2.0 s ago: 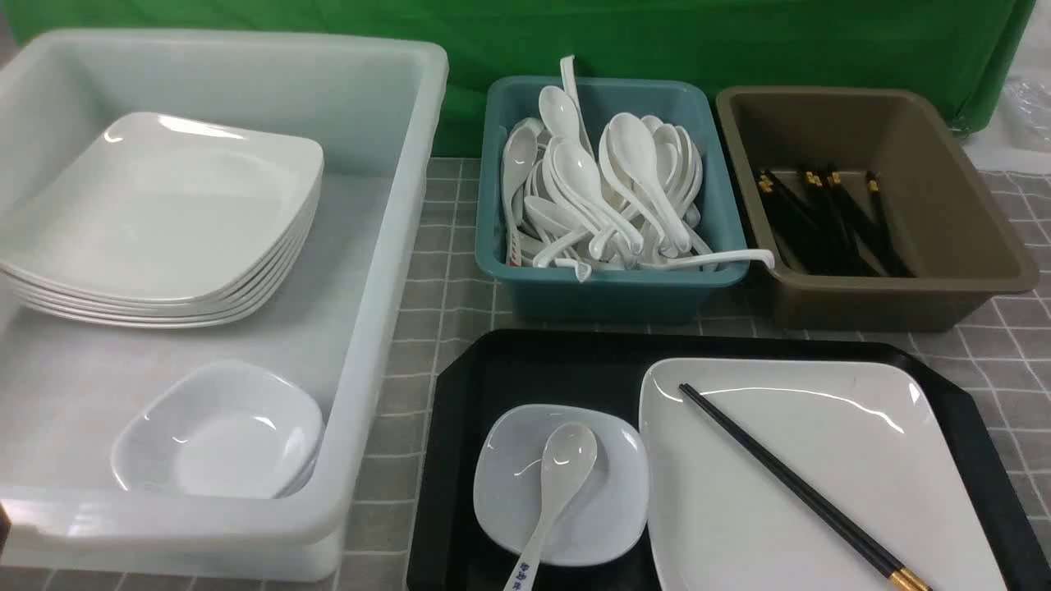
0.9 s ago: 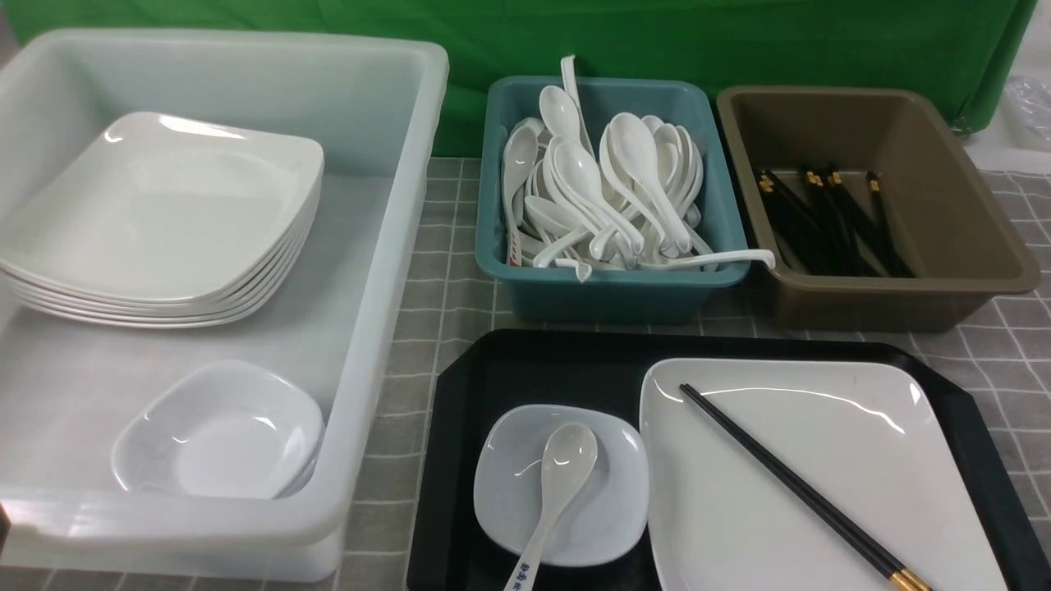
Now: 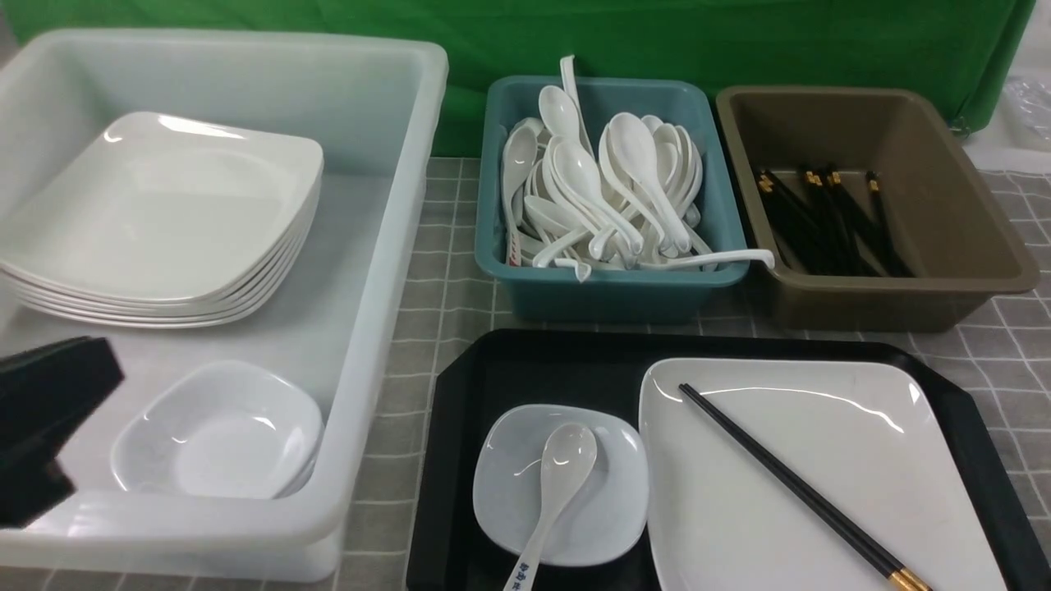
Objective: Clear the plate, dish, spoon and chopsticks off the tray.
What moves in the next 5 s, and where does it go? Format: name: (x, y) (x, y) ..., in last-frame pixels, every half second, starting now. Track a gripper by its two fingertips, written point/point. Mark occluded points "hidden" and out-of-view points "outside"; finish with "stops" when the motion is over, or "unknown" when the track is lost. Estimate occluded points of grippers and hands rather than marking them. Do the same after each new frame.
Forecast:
black chopsticks with gold bands: (808, 491) (808, 491) (808, 491) (810, 489) (817, 484) (848, 347) (881, 147) (846, 189) (844, 210) (842, 223) (842, 223)
robot's left gripper: (100, 362)/(102, 362) (346, 424)/(347, 425) (333, 374)/(335, 376) (239, 433)/(240, 435) (237, 433)/(239, 435) (222, 380)/(224, 382) (188, 305)/(190, 307) (185, 312)/(187, 314) (195, 370)/(197, 372) stops
robot's right gripper: outside outside (964, 447)/(987, 438) (817, 538)/(867, 505) (835, 533)/(852, 519) (838, 460)/(853, 450) (870, 104)/(889, 106) (893, 126)/(925, 127) outside/(833, 550) outside/(731, 582) outside/(707, 571)

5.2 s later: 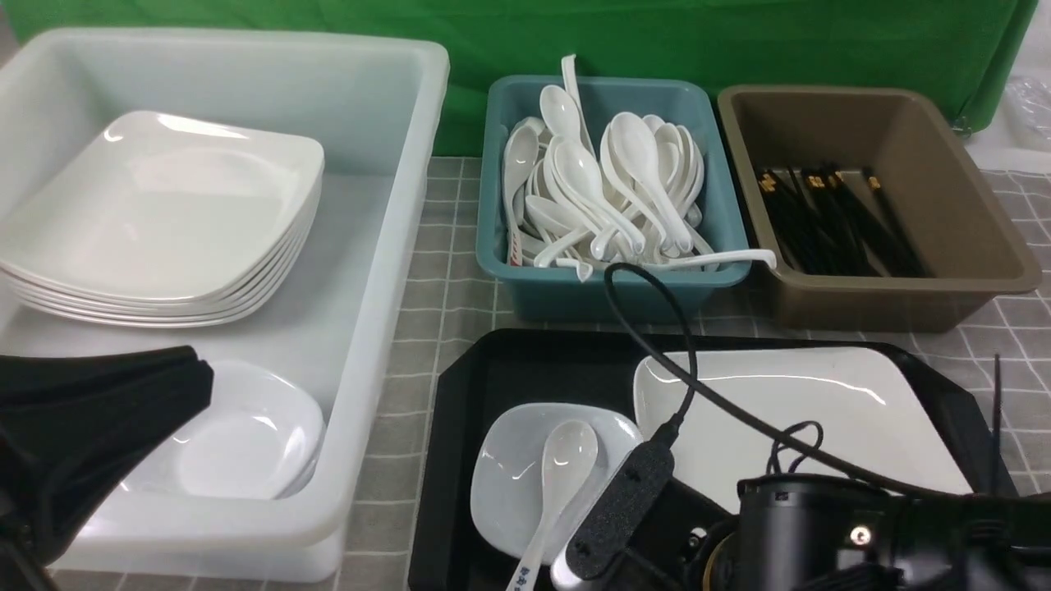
large white square plate: (805, 463) (798, 397) (792, 332) hidden (177, 140) (163, 166) (159, 196) stops
robot's left gripper: (197, 377)/(199, 379) (178, 368)/(180, 370) (101, 355)/(104, 357) outside outside outside outside outside (278, 421)/(280, 422) (579, 495)/(588, 502) (543, 483)/(592, 517)
robot's right gripper: outside (773, 443)/(782, 431) (715, 348)/(723, 335) (291, 52)/(293, 34) (208, 202)/(206, 191) (195, 250)/(193, 240) (228, 274)/(226, 220) (336, 241)/(341, 221) (798, 242)/(801, 239) outside outside

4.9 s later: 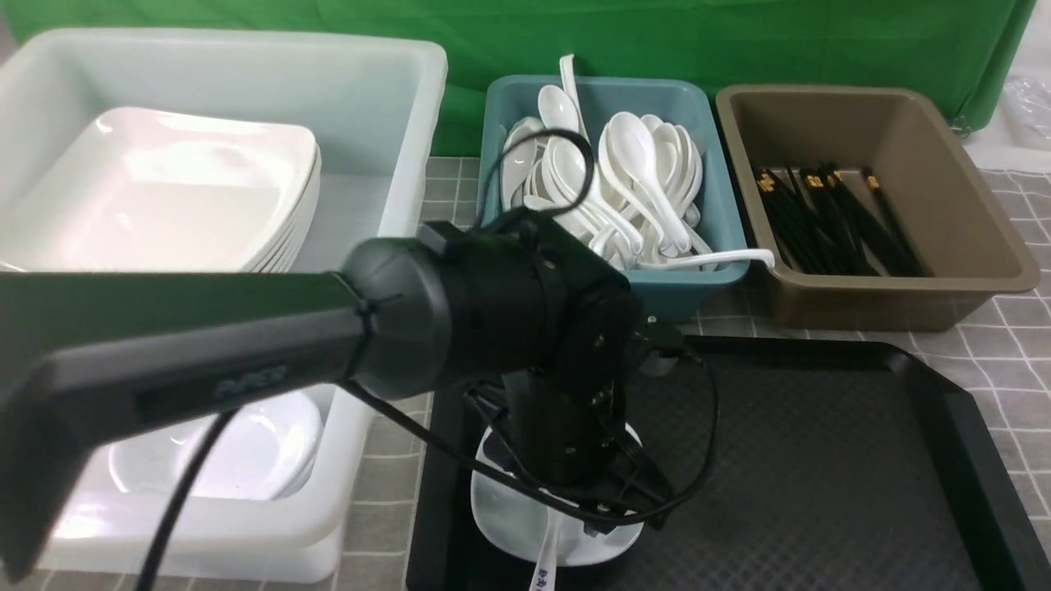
white soup spoon: (560, 497) (560, 509) (631, 301) (618, 236) (584, 207) (570, 193) stops
small white dish: (562, 484) (562, 484) (562, 484) (562, 484) (562, 484) (562, 484) (562, 484) (584, 395) (497, 339) (236, 366) (204, 412)
robot's left gripper: (548, 484)/(599, 518) (550, 499)/(582, 520) (642, 329)/(669, 347) (577, 87)/(602, 95) (573, 31)/(632, 55) (605, 497)/(607, 508) (610, 507)/(620, 589) (639, 519)/(640, 527) (400, 317)/(402, 322) (227, 400)/(229, 403) (244, 412)/(264, 440)
robot's right gripper: outside outside outside outside outside outside outside outside outside (983, 489)/(994, 476) (968, 514)/(979, 500)

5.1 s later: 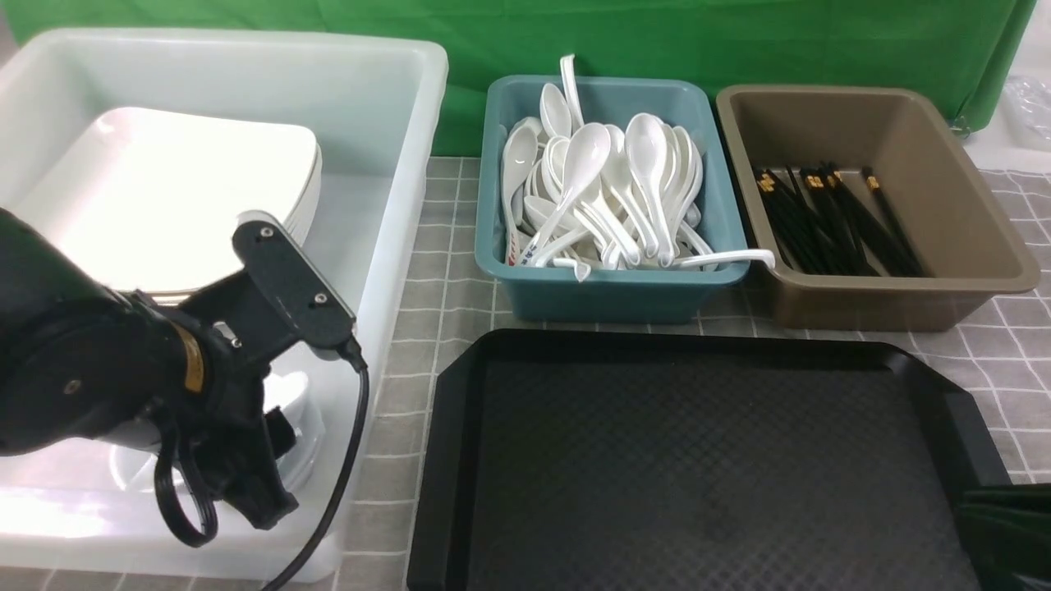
robot's left gripper: (241, 406)/(269, 447) (179, 318)/(248, 383) (149, 363)/(151, 364) (189, 467)/(190, 468) (206, 527)/(207, 528) (206, 526)/(208, 527) (206, 526)/(207, 527) (206, 526)/(207, 527) (24, 470)/(26, 470) outside outside
robot's right gripper: (968, 519)/(979, 506) (967, 533)/(977, 519) (965, 533)/(978, 520) (963, 535)/(980, 518) outside outside outside outside outside stops

